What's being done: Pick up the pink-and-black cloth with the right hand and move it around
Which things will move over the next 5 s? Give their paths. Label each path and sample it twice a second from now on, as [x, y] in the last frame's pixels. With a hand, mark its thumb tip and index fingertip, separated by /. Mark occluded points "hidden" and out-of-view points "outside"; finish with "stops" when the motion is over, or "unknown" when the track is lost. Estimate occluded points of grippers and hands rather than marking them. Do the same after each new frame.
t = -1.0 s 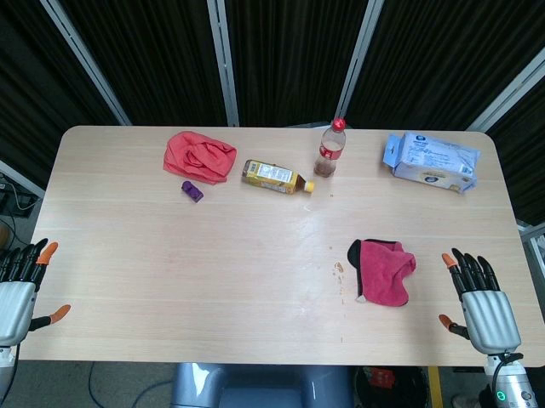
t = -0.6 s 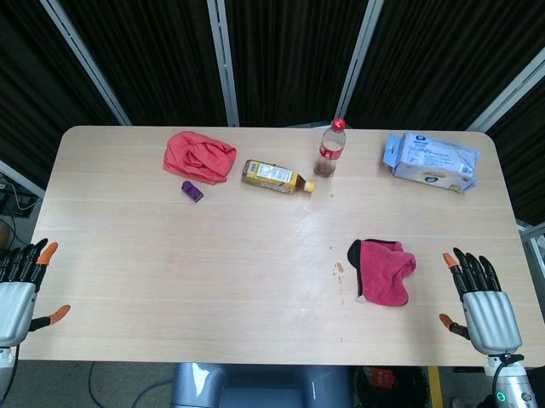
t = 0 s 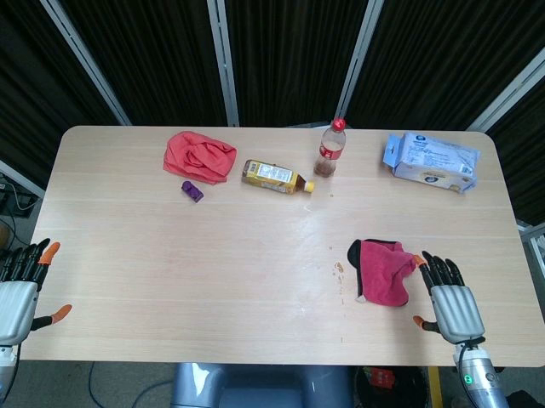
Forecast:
pink-and-black cloth: [381, 271] [381, 271] [381, 271] [382, 265] [380, 258] [377, 263] [326, 281] [314, 287] [373, 263] [406, 252] [350, 260]
right robot hand: [415, 317]/[415, 256] [382, 310]/[379, 253] [383, 304]/[378, 248] [380, 292]/[377, 239] [382, 275]/[379, 248] [377, 275]/[375, 256] [326, 294]/[320, 275] [316, 300]/[308, 282] [376, 268]/[374, 248] [408, 257]/[408, 237] [348, 270]/[343, 251]

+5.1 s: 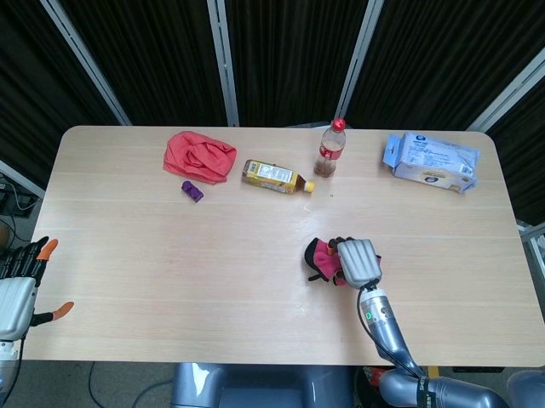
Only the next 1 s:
pink-and-black cloth: [339, 261] [345, 247] [348, 257]
right robot hand: [336, 273]/[330, 253] [348, 257]/[342, 235] [373, 264]/[364, 213]

